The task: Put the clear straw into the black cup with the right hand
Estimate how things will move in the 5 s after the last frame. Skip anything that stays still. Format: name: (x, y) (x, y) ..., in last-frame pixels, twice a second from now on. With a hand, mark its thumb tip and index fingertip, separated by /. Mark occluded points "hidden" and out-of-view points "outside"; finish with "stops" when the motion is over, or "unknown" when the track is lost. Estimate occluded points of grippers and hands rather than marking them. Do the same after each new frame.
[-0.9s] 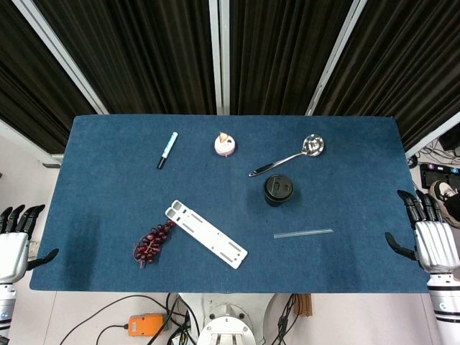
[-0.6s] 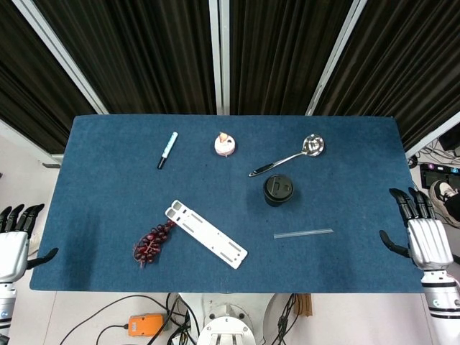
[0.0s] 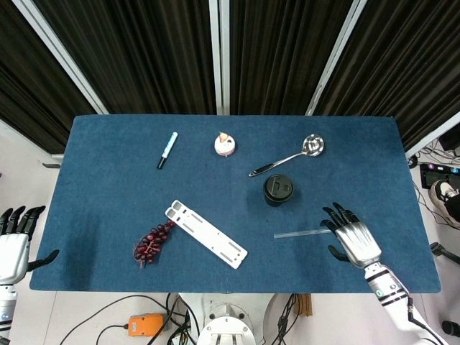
clear straw: (303, 234) (303, 234) (303, 234) (303, 234) (300, 218) (288, 183) (277, 178) (278, 179) (281, 180) (287, 184) (290, 186)
right robot hand: (329, 246)/(321, 223) (305, 236)/(297, 222) (298, 234)/(291, 222) (298, 234)/(291, 222) (295, 219)/(293, 208) (287, 189)/(286, 177) (280, 190)/(273, 170) (282, 191)/(276, 170) (283, 188)/(280, 170) (292, 183)/(288, 163) (332, 190)/(330, 159)

